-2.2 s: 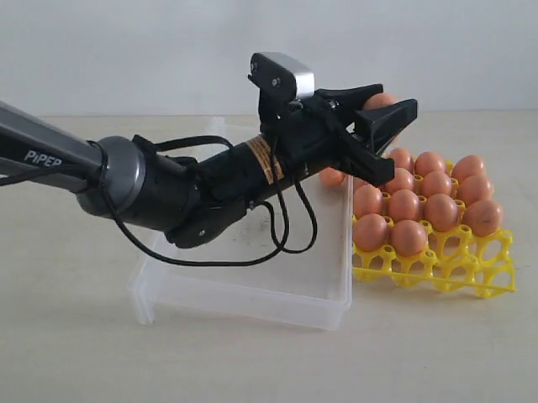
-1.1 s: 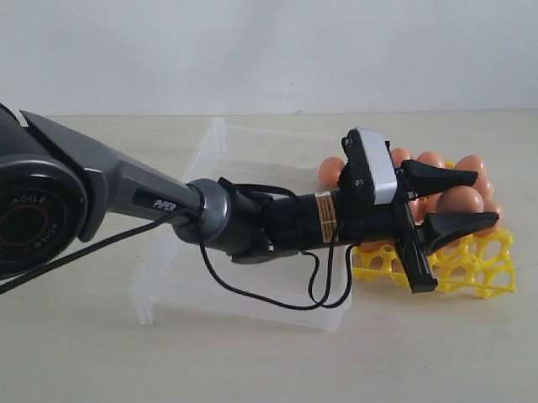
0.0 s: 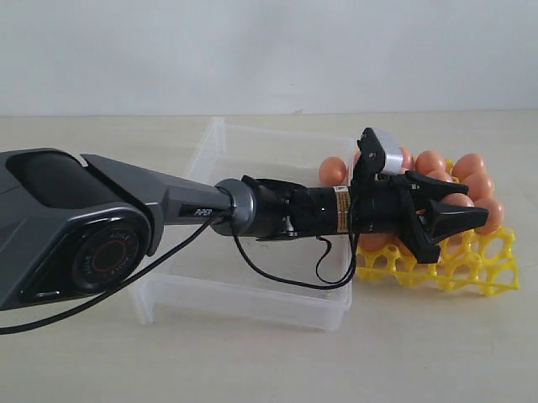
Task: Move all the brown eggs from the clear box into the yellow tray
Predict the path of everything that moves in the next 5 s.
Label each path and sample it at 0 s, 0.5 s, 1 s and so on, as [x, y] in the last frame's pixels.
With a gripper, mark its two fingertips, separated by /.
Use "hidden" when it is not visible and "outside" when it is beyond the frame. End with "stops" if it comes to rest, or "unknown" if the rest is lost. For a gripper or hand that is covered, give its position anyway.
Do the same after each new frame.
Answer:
brown egg: [456, 211] [466, 218] [476, 224] [475, 220] [474, 219] [473, 224] [472, 230] [460, 244] [457, 248] stops
robot's left gripper: [475, 190]/[494, 212] [496, 205]/[512, 233] [503, 201]/[519, 230] [515, 208]/[534, 238] [498, 197]/[516, 220] [496, 205]/[511, 232] [498, 217]/[510, 246] [495, 208]/[515, 251] [488, 159]/[513, 205] [369, 112]/[398, 135] [328, 76]/[349, 75]

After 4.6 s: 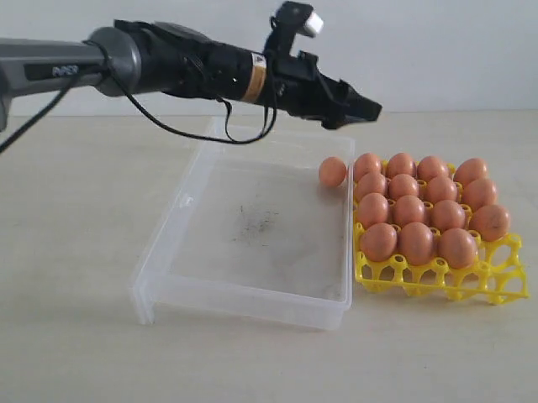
robot's left gripper: [346, 89]/[378, 104] [333, 72]/[344, 73] [195, 51]/[195, 50] [12, 89]/[13, 88] outside outside stops
robot's right gripper: outside outside outside outside outside outside outside [352, 98]/[353, 98] [306, 98]/[306, 98] [307, 149]/[342, 157] [305, 150]/[338, 156]

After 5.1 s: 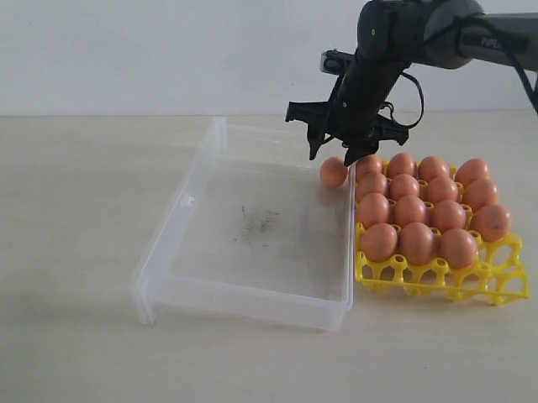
brown egg: [457, 248] [459, 240] [460, 232] [463, 230] [467, 231] [472, 233] stops
brown egg: [333, 171] [331, 166] [329, 161] hidden hidden hidden hidden [492, 170] [524, 216] [520, 219] [523, 238]
clear plastic box: [255, 223] [262, 218] [269, 214] [274, 211] [278, 209] [282, 208] stops
yellow egg tray: [436, 233] [439, 226] [443, 219] [446, 217] [450, 219] [454, 220] stops
robot's right gripper: [308, 157]/[341, 163] [308, 170]/[340, 177] [309, 149]/[337, 162] [308, 166]/[339, 166] [321, 176]/[343, 170] [310, 162]/[332, 157] [321, 110]/[347, 111] [407, 134]/[442, 132] [506, 226]/outside [488, 215]/[527, 221] [491, 237]/[530, 247]

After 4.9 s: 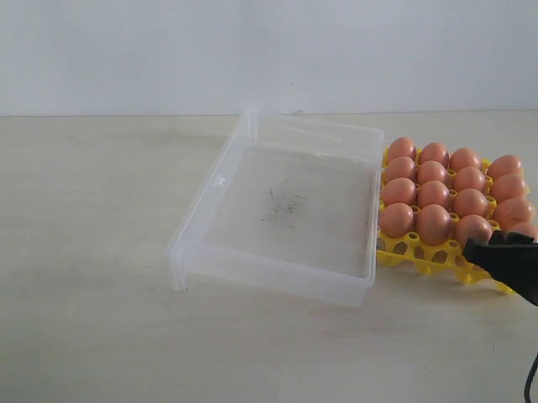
robot's right gripper: [492, 237]/[531, 247] [487, 231]/[527, 237] [495, 233]/[535, 242] [497, 236]/[536, 244] [489, 232]/outside [509, 193]/outside [532, 229]/[533, 230] [525, 260]/[525, 260] outside [536, 193]/[536, 193] [536, 122]/[536, 122]

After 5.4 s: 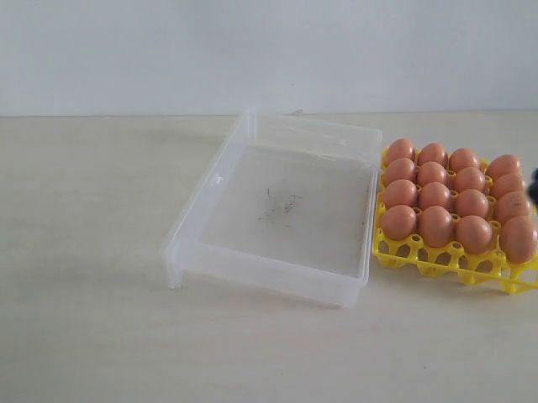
robot's right gripper: outside outside outside [505, 237]/[505, 237] outside outside outside outside [514, 231]/[514, 231] outside [531, 246]/[531, 246]

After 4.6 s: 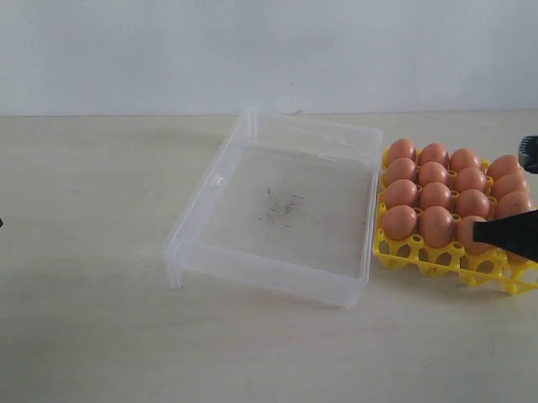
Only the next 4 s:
robot's right gripper: outside [526, 254]/[527, 254] outside outside outside outside outside outside outside

